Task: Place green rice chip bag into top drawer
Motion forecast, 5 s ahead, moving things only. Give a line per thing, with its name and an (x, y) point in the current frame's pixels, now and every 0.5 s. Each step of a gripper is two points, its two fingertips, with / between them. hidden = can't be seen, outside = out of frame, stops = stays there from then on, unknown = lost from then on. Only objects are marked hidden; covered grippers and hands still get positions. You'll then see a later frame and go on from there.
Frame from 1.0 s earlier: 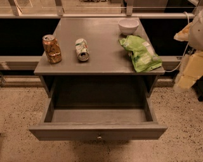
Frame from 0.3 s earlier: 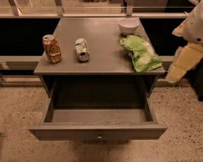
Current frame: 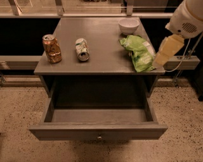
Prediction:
green rice chip bag: (141, 54) (141, 54) (141, 54) (140, 55) (139, 55) (138, 53) (134, 48) (129, 69) (126, 110) (123, 111) (112, 107)
robot gripper with tan fingers: (155, 65)/(166, 27) (140, 57)/(158, 27) (128, 57)/(147, 33) (126, 61)/(143, 41) (128, 61)/(139, 48) (129, 59)/(135, 51) (127, 56)/(133, 47) (124, 78)/(130, 65) (126, 119)/(127, 103) (123, 119)/(124, 103) (112, 114)/(111, 99)

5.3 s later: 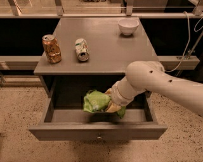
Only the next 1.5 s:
green rice chip bag: (104, 103) (106, 108) (107, 113) (107, 114)
robot gripper with tan fingers: (105, 111)/(103, 96) (108, 115)/(105, 100) (109, 121)/(107, 101) (109, 120)/(106, 95)

